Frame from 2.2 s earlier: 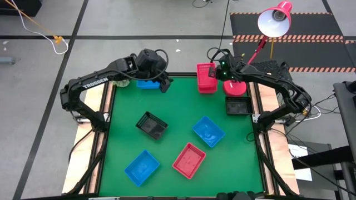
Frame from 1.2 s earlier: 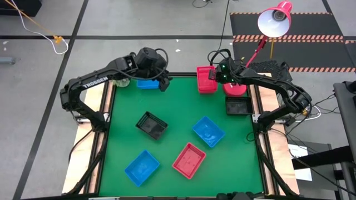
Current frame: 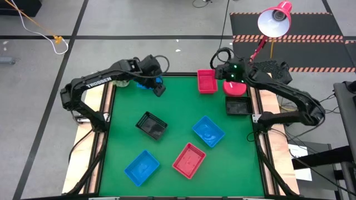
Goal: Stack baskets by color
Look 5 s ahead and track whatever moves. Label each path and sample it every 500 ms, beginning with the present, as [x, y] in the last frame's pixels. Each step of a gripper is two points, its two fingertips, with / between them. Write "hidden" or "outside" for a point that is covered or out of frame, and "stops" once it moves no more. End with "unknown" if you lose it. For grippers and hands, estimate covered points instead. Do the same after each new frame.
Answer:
blue basket: [142, 168] [142, 168] [142, 168] [142, 168] [142, 168] [142, 157] [142, 147] [143, 130] [146, 90] [144, 67] [145, 66]
robot's left gripper: [158, 86]/[163, 90] [143, 115]/[147, 121] [134, 154]/[137, 161] [131, 156]/[134, 163] [135, 153]/[138, 160] [137, 155]/[139, 159] [138, 156]/[138, 157] [148, 119]/[148, 119] [146, 79]/[146, 79] [146, 54]/[146, 54] [149, 58]/[149, 58]
robot's right gripper: [214, 73]/[219, 74] [210, 89]/[214, 88] [209, 107]/[211, 105] [211, 122]/[213, 118] [213, 129]/[214, 125] [213, 129]/[214, 125] [212, 123]/[213, 119] [211, 116]/[213, 112] [210, 113]/[212, 109] [210, 111]/[212, 108] [211, 106]/[213, 103]

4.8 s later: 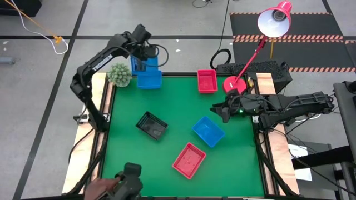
blue basket: [145, 65] [146, 68] [147, 72] [148, 74] [148, 75] stops
robot's left gripper: [148, 56]/[148, 56] [150, 60]/[150, 60] [151, 66]/[151, 66] [151, 67]/[151, 67] [151, 68]/[151, 68] [152, 69]/[152, 70] [153, 67]/[153, 69] [153, 66]/[153, 72] [153, 81]/[153, 86] [153, 66]/[153, 70] [152, 65]/[153, 69]
robot's right gripper: [210, 109]/[213, 106] [211, 102]/[214, 98] [211, 99]/[215, 95] [212, 97]/[215, 94] stops

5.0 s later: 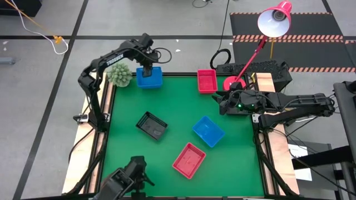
robot's left gripper: [152, 65]/[153, 69] [152, 67]/[152, 67] [150, 69]/[150, 69] [150, 69]/[150, 69] [149, 69]/[149, 70] [150, 65]/[151, 70] [149, 88]/[149, 88] [146, 89]/[146, 89] [145, 86]/[145, 87] [150, 88]/[150, 88] [157, 111]/[158, 114]

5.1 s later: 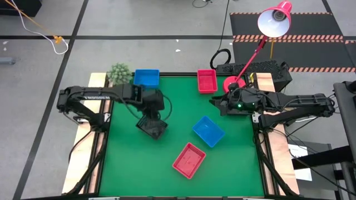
black basket: [152, 126] [152, 126] [152, 126] [152, 126] [152, 126] [152, 126] [155, 124] [165, 123] [169, 91] [171, 81] [173, 71]
robot's left gripper: [158, 114]/[158, 117] [141, 119]/[144, 122] [138, 113]/[144, 116] [139, 114]/[144, 117] [133, 125]/[142, 126] [141, 132]/[148, 131] [147, 131]/[150, 129] [159, 121]/[159, 121] [162, 86]/[162, 86] [164, 64]/[164, 64] [168, 60]/[168, 60]
robot's right gripper: [209, 101]/[212, 98] [210, 123]/[212, 121] [210, 133]/[211, 129] [210, 134]/[211, 131] [207, 125]/[209, 123] [205, 114]/[207, 112] [204, 114]/[206, 112] [198, 105]/[200, 101] [179, 87]/[182, 84] [181, 75]/[185, 70] [178, 70]/[183, 65]

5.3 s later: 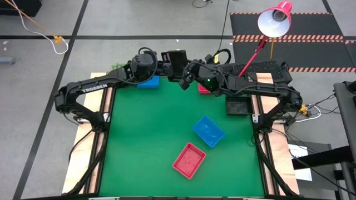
black basket: [175, 66] [176, 64] [179, 66] [192, 76] [207, 91] [225, 96] [237, 101] [241, 105] stops
robot's left gripper: [169, 61]/[170, 61] [170, 62]/[171, 62] [171, 69]/[178, 71] [159, 74]/[165, 81] [145, 78]/[151, 84] [148, 84]/[153, 88] [150, 87]/[155, 91] stops
robot's right gripper: [182, 65]/[187, 61] [186, 62]/[186, 62] [187, 61]/[188, 61] [192, 66]/[193, 66] [208, 79]/[208, 79] [226, 89]/[226, 89] [233, 90]/[233, 90] [237, 98]/[237, 98] stops

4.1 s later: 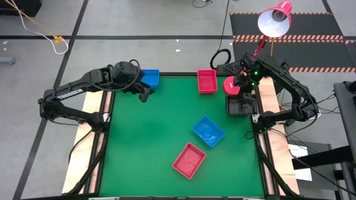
robot's right gripper: [238, 97]/[238, 97] [238, 96]/[238, 96] [236, 96]/[236, 95] [236, 95]/[237, 93] [236, 95]/[236, 93] [236, 93]/[236, 93] [236, 93]/[236, 90] [229, 93]/[230, 91] [218, 98]/[218, 98] [219, 104]/[219, 104] [222, 108]/[222, 108]

